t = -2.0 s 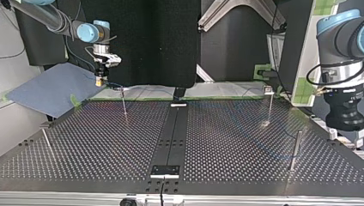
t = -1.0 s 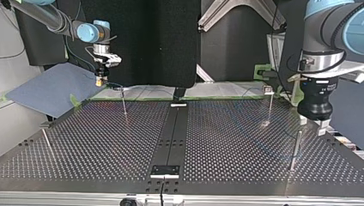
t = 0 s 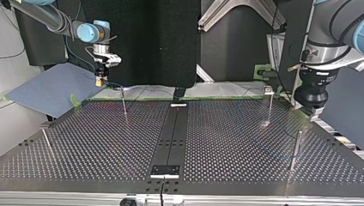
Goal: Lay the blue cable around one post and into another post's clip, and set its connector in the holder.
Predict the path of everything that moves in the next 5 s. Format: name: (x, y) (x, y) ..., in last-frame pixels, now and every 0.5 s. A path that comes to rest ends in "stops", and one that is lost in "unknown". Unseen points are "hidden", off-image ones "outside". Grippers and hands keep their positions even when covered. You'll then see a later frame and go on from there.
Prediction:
robot's left gripper: (307, 113) (309, 101) (308, 100) (305, 101) (265, 94) (240, 87) (217, 84) (196, 70) (179, 65) (176, 78) (177, 79)

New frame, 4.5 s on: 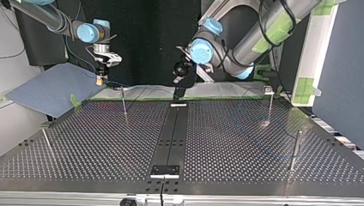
robot's left gripper: (176, 78) (177, 79) (176, 80) (174, 87) (172, 93) (175, 99) (179, 93) (176, 95) stops

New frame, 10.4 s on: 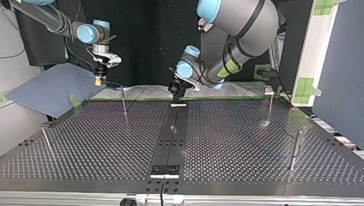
blue cable: (226, 111) (226, 111) (226, 111) (225, 111) (221, 111) (218, 111) (215, 112) stops
robot's left gripper: (171, 96) (171, 96) (170, 96) (166, 92) (156, 86) (152, 85) (147, 84) (145, 85) (145, 86) stops
robot's right gripper: (101, 82) (101, 81) (101, 81) (100, 81) (95, 80) (87, 80) (84, 83) (81, 84) (82, 87) (79, 86) (83, 85)

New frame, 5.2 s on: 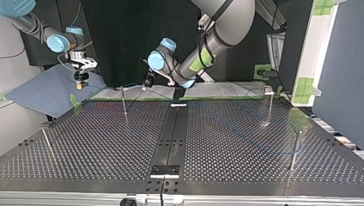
robot's left gripper: (144, 89) (144, 91) (143, 88) (140, 90) (141, 91) (140, 89) (139, 81) (139, 85) (139, 91) (142, 95) (144, 96)

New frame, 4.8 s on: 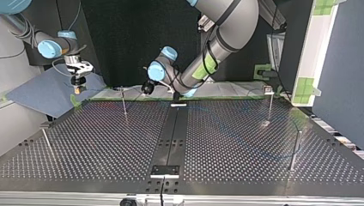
robot's left gripper: (144, 95) (145, 97) (148, 95) (148, 97) (150, 99) (150, 99) (149, 97) (137, 84) (130, 77) (131, 78) (138, 78)

